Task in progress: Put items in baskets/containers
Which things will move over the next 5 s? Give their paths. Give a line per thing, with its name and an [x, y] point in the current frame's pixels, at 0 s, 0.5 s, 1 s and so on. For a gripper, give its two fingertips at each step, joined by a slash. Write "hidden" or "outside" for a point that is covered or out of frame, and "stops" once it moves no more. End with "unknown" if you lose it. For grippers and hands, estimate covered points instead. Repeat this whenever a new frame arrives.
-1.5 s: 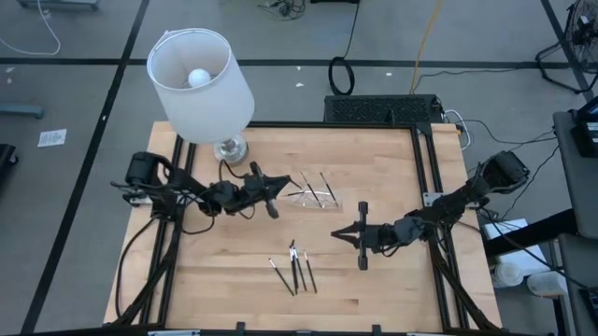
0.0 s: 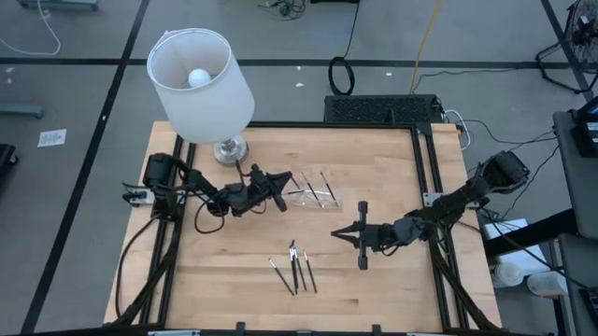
robot's left gripper: [290, 174]/[291, 174] [289, 173]/[290, 175] [289, 173]/[291, 176] [285, 171]/[287, 174] [255, 194]/[255, 194] [241, 220]/[241, 220] [243, 222]/[243, 222] stops
robot's right gripper: [331, 233]/[331, 233] [331, 233]/[331, 233] [331, 233]/[331, 233] [331, 233]/[331, 233] [331, 234]/[331, 234] [331, 235]/[331, 235] [319, 244]/[319, 244] [303, 262]/[303, 261] [299, 266]/[304, 253] stops

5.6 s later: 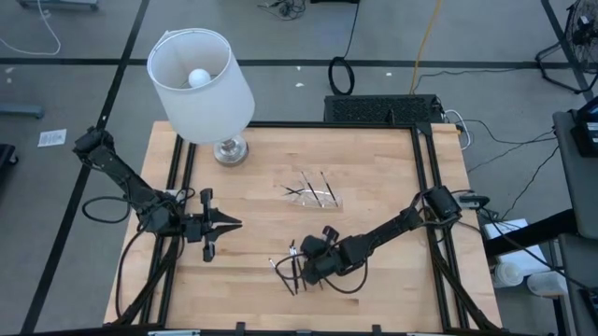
thin black makeup brush: [314, 270] hidden hidden hidden [315, 239] [325, 218] [328, 196] [330, 186] [333, 187] [331, 185] [327, 184]
robot's left gripper: [242, 222]/[242, 226] [242, 222]/[242, 226] [242, 222]/[242, 226] [242, 222]/[242, 226] [241, 222]/[242, 226] [243, 217]/[244, 220] [244, 214]/[244, 217] [244, 213]/[244, 217] [244, 213]/[244, 217] [246, 207]/[246, 211] [246, 207]/[247, 211]
robot's right gripper: [312, 258]/[314, 253] [309, 255]/[309, 255] [295, 260]/[295, 260] [290, 260]/[290, 260] [311, 234]/[311, 234] [327, 214]/[327, 214] [323, 189]/[323, 189] [319, 174]/[319, 174] [326, 177]/[326, 177] [325, 175]/[325, 175] [320, 174]/[320, 174]

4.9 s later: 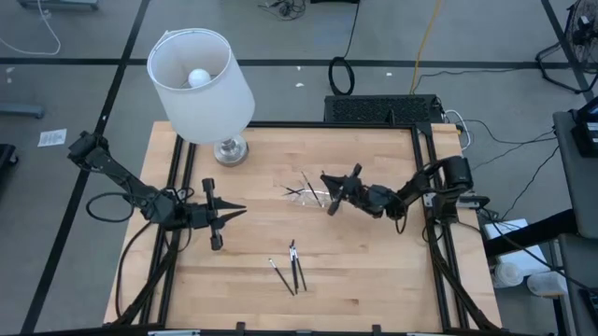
robot's right gripper: [320, 175]/[320, 175] [321, 175]/[321, 175] [320, 173]/[323, 170] [323, 187]/[325, 183] [305, 226]/[305, 226] [288, 258]/[288, 258] [293, 266]/[296, 259] [294, 267]/[298, 255] [298, 264]/[302, 254] [303, 259]/[306, 253] [304, 251]/[305, 251]

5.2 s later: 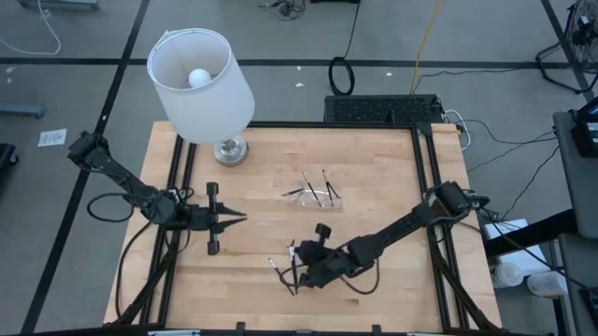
thin black makeup brush: [301, 265] [291, 256] [284, 253] [285, 252] [286, 246] [284, 241] [283, 236] [282, 234] [282, 235] [291, 219] [300, 202]
robot's left gripper: [247, 215]/[247, 218] [242, 256]/[241, 259] [257, 260]/[255, 264] [272, 245]/[268, 258] [282, 222]/[279, 243] [280, 235]/[275, 253] [280, 235]/[276, 252] [282, 232]/[279, 242] [281, 236]/[280, 237] [284, 223]/[284, 224] [294, 196]/[294, 197]
robot's right gripper: [296, 250]/[296, 250] [285, 254]/[285, 254] [283, 250]/[283, 250] [284, 255]/[284, 255] [285, 244]/[285, 244] [285, 244]/[285, 244] [283, 235]/[283, 235] [282, 232]/[282, 232] [282, 232]/[282, 232] [286, 238]/[286, 238] [309, 269]/[308, 265]

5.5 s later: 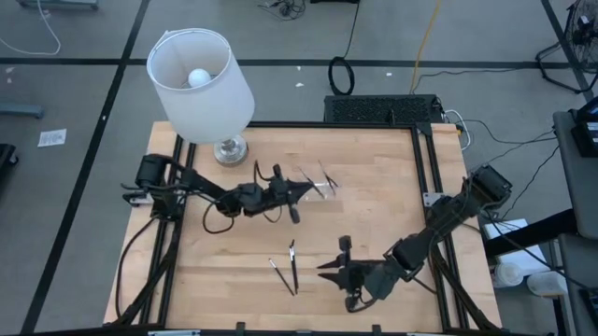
robot's left gripper: [312, 184]/[312, 184] [310, 179]/[310, 180] [308, 172]/[308, 173] [306, 172]/[308, 174] [301, 178]/[304, 188] [289, 221]/[289, 221] [282, 204]/[282, 204] [278, 195]/[279, 195] [277, 190]/[277, 190] [276, 188]/[277, 189] [274, 185]/[274, 185]
robot's right gripper: [318, 275]/[317, 269] [321, 269]/[321, 266] [321, 263]/[321, 263] [321, 263]/[321, 263] [326, 242]/[326, 242] [348, 199]/[348, 199] [352, 184]/[352, 184] [343, 182]/[343, 182] [334, 182]/[334, 182] [330, 191]/[330, 191] [331, 189]/[331, 189]

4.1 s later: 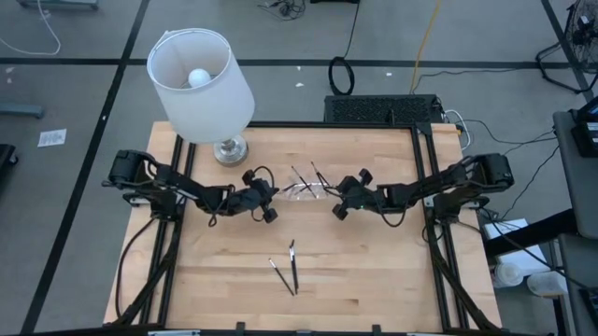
robot's left gripper: [277, 189]/[277, 190] [276, 188]/[277, 189] [274, 185]/[274, 185] [278, 192]/[278, 193] [276, 190]/[277, 190] [271, 190]/[271, 191] [265, 208]/[265, 208] [239, 190]/[239, 190] [239, 186]/[240, 188] stops
robot's right gripper: [333, 185]/[333, 185] [330, 192]/[330, 192] [331, 188]/[331, 188] [330, 187]/[330, 187] [330, 188]/[330, 188] [336, 191]/[336, 191] [330, 226]/[330, 226] [308, 236]/[308, 236] [272, 273]/[272, 273] [270, 276]/[273, 265] [273, 277]/[276, 267]

